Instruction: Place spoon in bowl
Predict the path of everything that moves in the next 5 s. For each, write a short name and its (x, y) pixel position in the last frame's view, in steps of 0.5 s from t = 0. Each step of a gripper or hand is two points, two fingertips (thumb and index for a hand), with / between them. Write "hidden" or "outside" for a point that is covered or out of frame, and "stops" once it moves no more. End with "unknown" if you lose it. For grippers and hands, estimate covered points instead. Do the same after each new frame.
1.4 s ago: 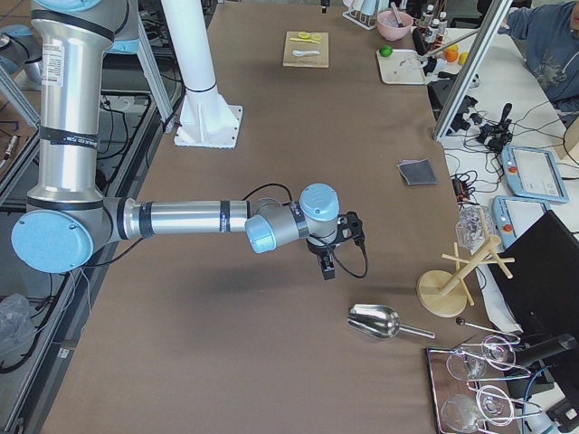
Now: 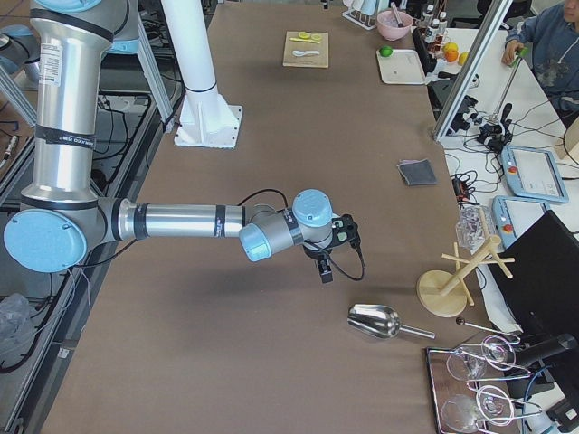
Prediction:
pale green bowl: hidden hidden hidden (332, 231) hidden hidden hidden hidden hidden (313, 135) (309, 132)
orange fruit: (451, 55) (451, 55) (451, 55) (451, 55) (451, 55) (451, 55) (451, 55) (451, 55) (454, 49) (459, 41) (455, 41)
left gripper: (327, 282)/(324, 269) (327, 277)/(324, 263) (327, 272)/(324, 258) (327, 267)/(324, 253) (332, 266)/(328, 251) (337, 265)/(333, 250) (341, 263)/(337, 249) (340, 255)/(337, 247) (328, 214)/(326, 208) (312, 162)/(311, 157) (306, 147)/(305, 142)
right gripper: (325, 10)/(325, 6) (325, 10)/(325, 6) (325, 10)/(325, 6) (325, 10)/(325, 6) (325, 10)/(325, 6) (325, 10)/(325, 6) (325, 10)/(325, 6) (325, 11)/(325, 7) (322, 25)/(322, 21) (319, 44)/(319, 39) (317, 50)/(317, 45)
hand on the left: (514, 60)/(507, 64) (519, 44)/(514, 45) (524, 29)/(521, 26) (530, 13)/(529, 7) (531, 12)/(531, 5) (532, 12)/(532, 5) (533, 11)/(534, 4) (533, 8)/(534, 2) (509, 18)/(506, 13) (475, 34)/(466, 31) (465, 39)/(453, 36)
hand on the right: outside outside outside outside outside outside (534, 64)/(533, 70) (502, 66)/(499, 72) (494, 67)/(489, 72) stops

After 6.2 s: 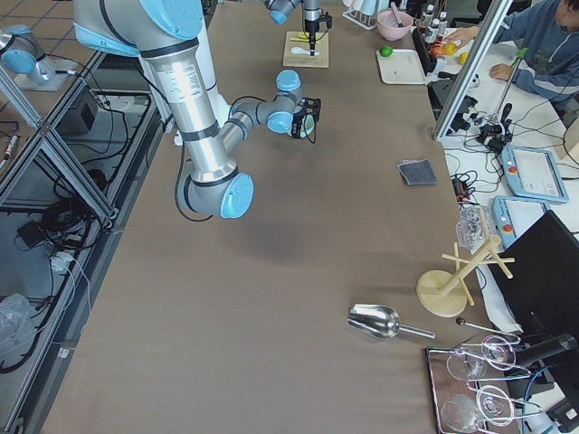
white spoon: (306, 53) (307, 71) (308, 89) (308, 107) (308, 115) (307, 122) (307, 128) stops
yellow lemon: (451, 49) (455, 46) (459, 43) (463, 40) (456, 40) (449, 41) (442, 42) stops
yellow lemon: (464, 59) (464, 59) (464, 59) (464, 59) (464, 59) (464, 59) (464, 56) (462, 38) (461, 19) (451, 26) (446, 31)
left gripper: (297, 138)/(297, 131) (306, 155)/(306, 147) (316, 172)/(314, 163) (325, 189)/(323, 180) (339, 217)/(336, 207) (353, 246)/(350, 235) (365, 273)/(362, 261) (364, 287)/(360, 275) (362, 301)/(358, 288) (360, 305)/(357, 292) (359, 307)/(356, 293)
right gripper: (312, 55)/(312, 52) (316, 72)/(316, 68) (319, 88)/(319, 84) (323, 105)/(323, 101) (327, 83)/(327, 79) (330, 58)/(331, 54) (334, 36)/(335, 32) outside outside outside outside
hand on the left: (455, 43)/(443, 41) (459, 43)/(447, 40) (463, 42)/(451, 39) (467, 41)/(455, 38) (468, 43)/(457, 42) (469, 46)/(460, 46) (469, 46)/(462, 48) (468, 33)/(460, 30) (466, 20)/(457, 13) (458, 27)/(451, 20) (454, 33)/(447, 25)

